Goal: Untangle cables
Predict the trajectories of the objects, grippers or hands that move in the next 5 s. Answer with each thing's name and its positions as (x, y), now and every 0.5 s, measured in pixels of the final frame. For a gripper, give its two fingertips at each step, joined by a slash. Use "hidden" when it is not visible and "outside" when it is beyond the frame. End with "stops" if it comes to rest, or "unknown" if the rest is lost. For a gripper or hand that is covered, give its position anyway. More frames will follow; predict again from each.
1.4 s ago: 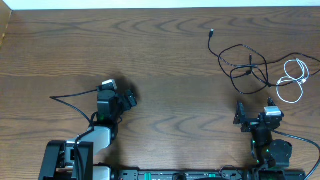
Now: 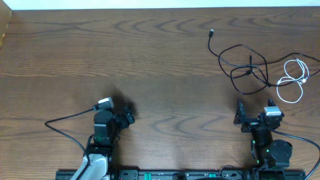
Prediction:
robot's left gripper: (110, 113)/(130, 107) (108, 120)/(129, 114) (102, 105)/(125, 103) (98, 102)/(124, 102) stops

